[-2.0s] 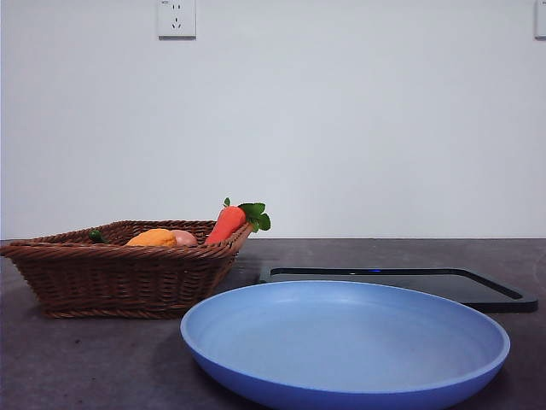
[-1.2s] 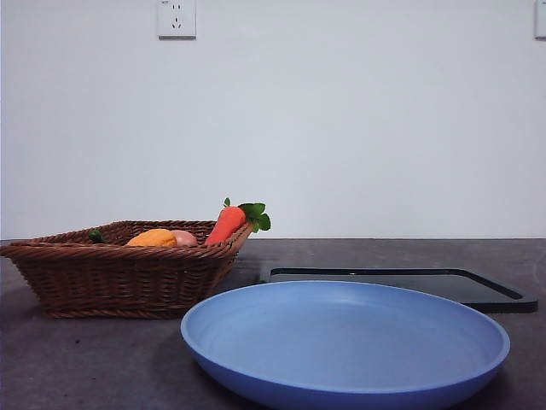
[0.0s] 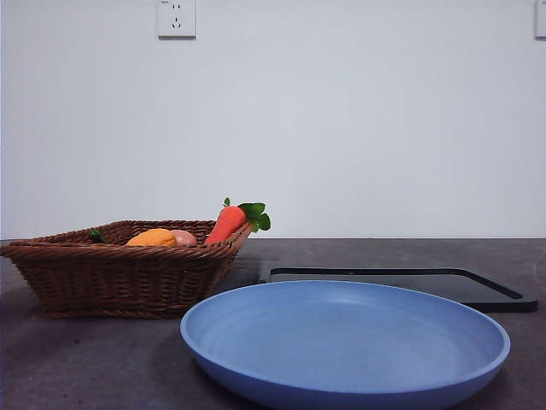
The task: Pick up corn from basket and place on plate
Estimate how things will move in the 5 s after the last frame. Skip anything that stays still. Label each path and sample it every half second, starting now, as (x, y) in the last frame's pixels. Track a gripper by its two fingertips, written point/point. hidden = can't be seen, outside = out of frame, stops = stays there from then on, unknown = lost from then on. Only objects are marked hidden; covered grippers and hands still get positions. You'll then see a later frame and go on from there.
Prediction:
blue plate: (345, 343) (345, 343) (343, 343) (342, 304) (365, 144) (402, 29) (407, 24) (406, 42) (377, 113) (312, 178) (315, 186)
orange-yellow corn cob: (152, 245) (152, 245) (152, 245) (154, 245) (166, 245) (181, 245) (180, 245) (177, 214) (211, 140) (299, 151) (296, 159)
left gripper: outside outside outside outside (32, 129)/(99, 91) (128, 211)/(193, 199) (154, 247)/(216, 240) (158, 225)/(201, 219) (190, 153)/(234, 145) (264, 160)/(320, 158) (260, 174)/(328, 175)
right gripper: outside (427, 272)/(474, 297) (425, 310)/(459, 321) (436, 286)/(445, 291) (456, 127)/(464, 132) (509, 13)/(518, 19) (515, 7)/(524, 14) (510, 25)/(518, 32) (465, 97)/(473, 102) (400, 170)/(408, 174) (403, 173)/(410, 177)

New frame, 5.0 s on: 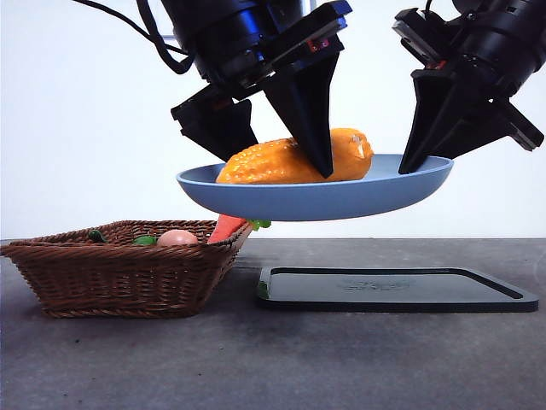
blue plate: (315, 186) (314, 179) (364, 206) (379, 258) (381, 274) stops
orange-yellow corn cob: (296, 160) (295, 149) (344, 184) (361, 243) (363, 257) stops
left gripper: (260, 175)/(328, 177) (255, 145)/(324, 125) outside outside outside outside outside outside outside outside outside
right gripper: (403, 173)/(410, 178) (405, 168)/(413, 172) (444, 199)/(452, 203) (453, 259)/(461, 262) (445, 267)/(466, 275) (458, 187)/(489, 208) outside outside outside outside outside

